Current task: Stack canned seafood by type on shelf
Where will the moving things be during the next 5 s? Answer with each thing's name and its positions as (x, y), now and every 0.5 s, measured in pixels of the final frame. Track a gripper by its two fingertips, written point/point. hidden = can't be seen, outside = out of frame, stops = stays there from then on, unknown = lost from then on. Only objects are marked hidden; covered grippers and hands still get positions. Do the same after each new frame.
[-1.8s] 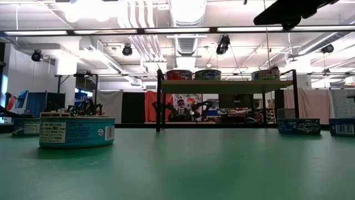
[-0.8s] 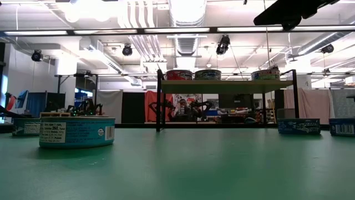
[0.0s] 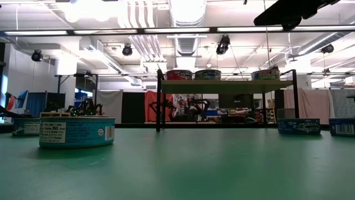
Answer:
blue tuna can: hidden hidden hidden hidden hidden hidden hidden (43, 32) (83, 28) (133, 23) (183, 17)
robot's left gripper: outside outside outside outside outside outside outside outside outside (143, 1)/outside (173, 22)/(179, 18)

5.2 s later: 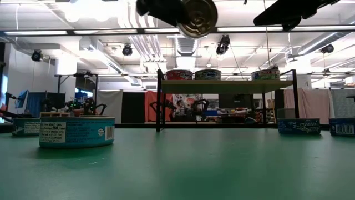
blue tuna can: (197, 17) (186, 10) (177, 12) (176, 15) (175, 14) (177, 21) (186, 19) (186, 16) (187, 17) stops
robot's left gripper: (182, 26)/(187, 22) (177, 22)/(179, 14) (171, 25)/(172, 15) (169, 28)/(169, 12) (167, 26)/(168, 10) (169, 31)/(171, 16) (178, 32)/(179, 16) (178, 29)/(179, 12) (178, 31)/(179, 10) (178, 29)/(177, 1) (171, 12)/outside
robot's right gripper: (254, 23)/(254, 23) (248, 22)/(248, 22) (236, 27)/(236, 27) (230, 31)/(230, 31) (215, 14)/(215, 12) (210, 19)/outside (206, 33)/(202, 2) (196, 34)/(192, 8) (196, 30)/(192, 13) (197, 27)/(194, 10) (205, 14)/outside

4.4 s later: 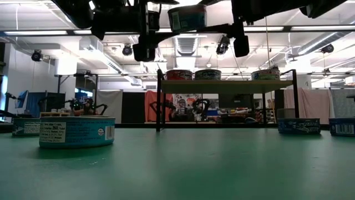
blue tuna can: (187, 18) (189, 18) (191, 17) (191, 18) (184, 28) (181, 38) (180, 48) (178, 56) stops
robot's left gripper: (179, 31)/(179, 3) (173, 18)/outside (155, 16)/(154, 0) (148, 18)/(149, 6) (143, 12)/(143, 1) (139, 17)/(138, 5) (140, 19)/(139, 7) (140, 20)/(138, 9) (141, 19)/(142, 11) (125, 36)/(132, 36) (126, 40)/(133, 42)
robot's right gripper: (196, 30)/(193, 13) (204, 14)/outside (201, 22)/(202, 9) (192, 24)/(194, 14) (185, 36)/(187, 26) (185, 46)/(186, 37) (184, 52)/(184, 43) (182, 60)/(181, 51) (184, 64)/(182, 56) stops

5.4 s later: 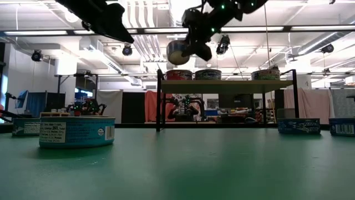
blue tuna can: (179, 53) (178, 56) (178, 58) (179, 59) (179, 60) (179, 61) (179, 61) (179, 62) (179, 62) (177, 63) (176, 63)
robot's right gripper: (183, 54)/(182, 47) (182, 57)/(181, 51) (182, 59)/(181, 53) (183, 60)/(183, 54) (183, 61)/(182, 55) (183, 61)/(182, 55) (182, 61)/(182, 55) (182, 62)/(182, 55) (181, 62)/(181, 55) (181, 67)/(180, 61) (181, 68)/(181, 61)

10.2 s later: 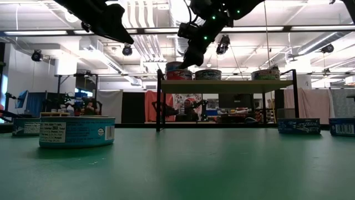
robot's left gripper: (126, 42)/(133, 43) (126, 42)/(133, 43) (128, 43)/(134, 43) (131, 39)/(138, 37) (140, 46)/(147, 43) (149, 56)/(156, 53) (161, 54)/(167, 52) (161, 52)/(166, 54) (162, 53)/(168, 55) (165, 55)/(171, 57) (165, 56)/(172, 57)
robot's right gripper: (181, 67)/(184, 60) (182, 66)/(185, 59) (203, 57)/(205, 55) (215, 44)/(216, 45) (218, 41)/(219, 47) (237, 66)/(238, 70) (295, 102)/(297, 102) (300, 83)/(300, 84) (292, 87)/(292, 87) (296, 102)/(296, 102) (295, 106)/(295, 106)

